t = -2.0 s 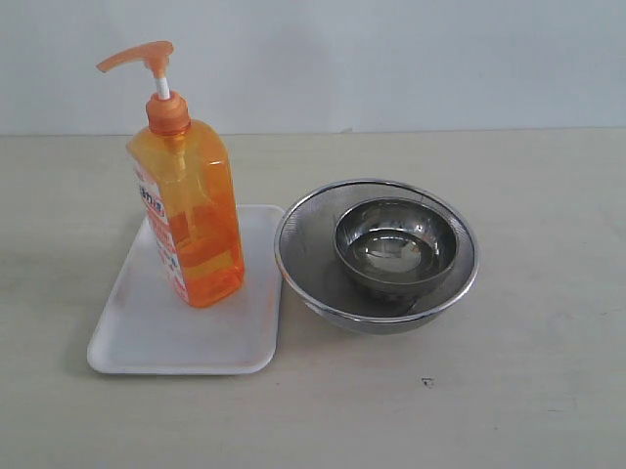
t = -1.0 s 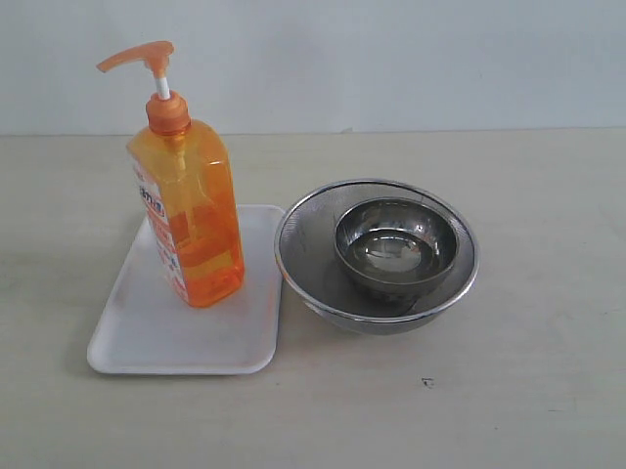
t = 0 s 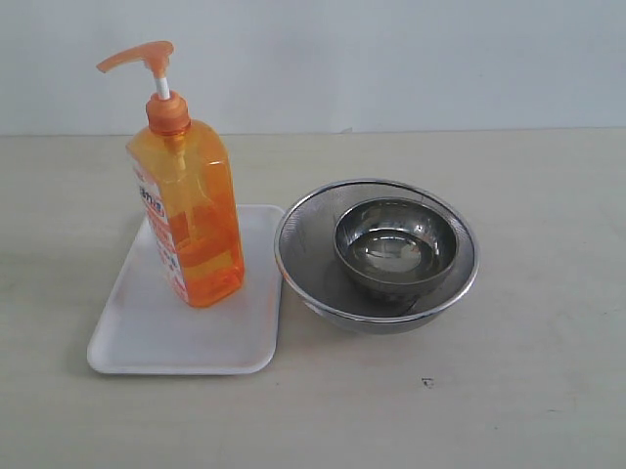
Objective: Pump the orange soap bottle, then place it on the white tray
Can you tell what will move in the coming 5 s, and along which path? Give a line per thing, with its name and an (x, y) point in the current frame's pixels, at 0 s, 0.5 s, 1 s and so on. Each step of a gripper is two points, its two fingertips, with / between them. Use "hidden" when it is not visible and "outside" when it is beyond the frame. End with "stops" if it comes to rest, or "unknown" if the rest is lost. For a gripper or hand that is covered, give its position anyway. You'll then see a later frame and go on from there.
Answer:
robot's left gripper: outside outside outside outside (60, 251)/(65, 252) (106, 221)/(111, 222) (65, 206)/(105, 216) (84, 164)/(89, 165) (133, 173)/(137, 174) (128, 164)/(133, 165) (115, 235)/(119, 235)

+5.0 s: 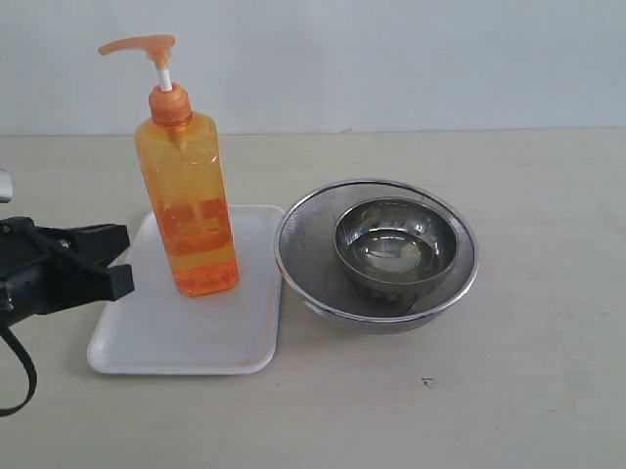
orange soap pump bottle: (184, 188) (184, 188) (184, 188) (184, 188) (184, 183) (185, 178) (189, 175) (194, 171) stops
robot's left gripper: (115, 235)/(119, 235) (109, 240)/(173, 247) (158, 235)/(212, 243) (174, 240)/(226, 246) (167, 227)/(221, 230) (157, 220)/(213, 219) (159, 189)/(216, 190) (148, 183)/(222, 187) (146, 157)/(223, 166) (163, 155)/(237, 166) (178, 153)/(249, 163)

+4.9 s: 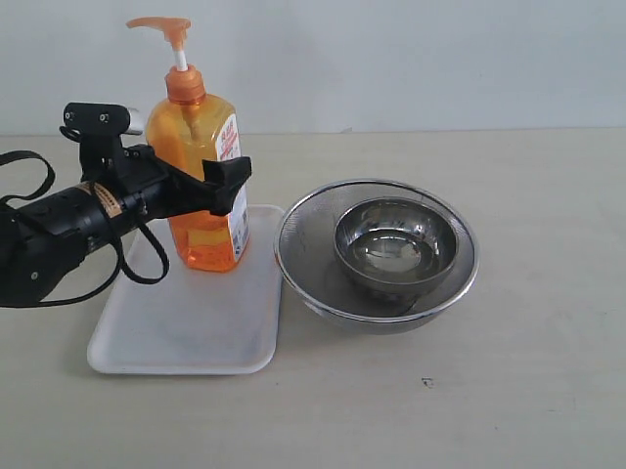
orange soap pump bottle: (197, 169) (202, 165) (208, 162) (202, 168) (187, 191) (167, 201) (167, 204) (179, 208) (183, 208) (162, 204) (164, 205)
robot's left gripper: (176, 156)/(247, 166) (185, 152)/(254, 161) (202, 161)/(247, 170) (195, 164)/(242, 171) (173, 184)/(224, 194) (153, 200)/(210, 206) (152, 202)/(209, 207) (169, 203)/(225, 213) (174, 206)/(228, 218) (143, 207)/(201, 211) (151, 208)/(208, 214)

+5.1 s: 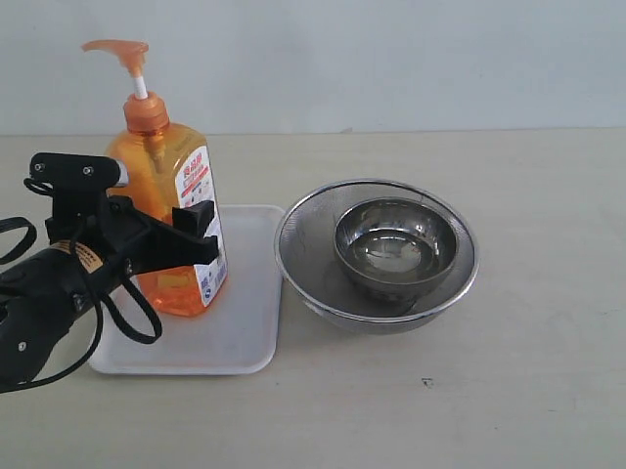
orange soap pump bottle: (165, 205) (179, 209) (179, 211) (179, 212) (179, 212) (179, 212) (179, 212) (179, 212) (188, 214) (197, 214) (198, 214)
robot's left gripper: (153, 208)/(210, 215) (167, 210)/(223, 222) (159, 237)/(230, 252) (141, 235)/(216, 253) (90, 248)/(157, 273) (68, 259)/(72, 261) (76, 214)/(80, 215) (122, 215)/(126, 217) (140, 229)/(144, 231) (151, 239)/(154, 241) (135, 237)/(139, 238)

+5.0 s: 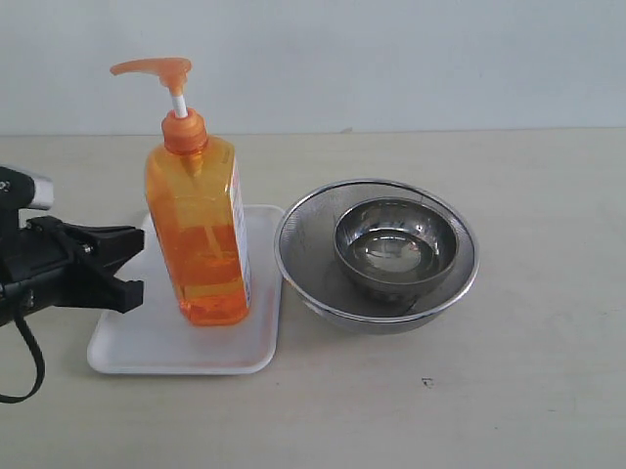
robot's left gripper: (135, 237)/(139, 238) (35, 218)/(39, 219) (13, 242)/(16, 244) outside outside outside outside outside outside outside outside

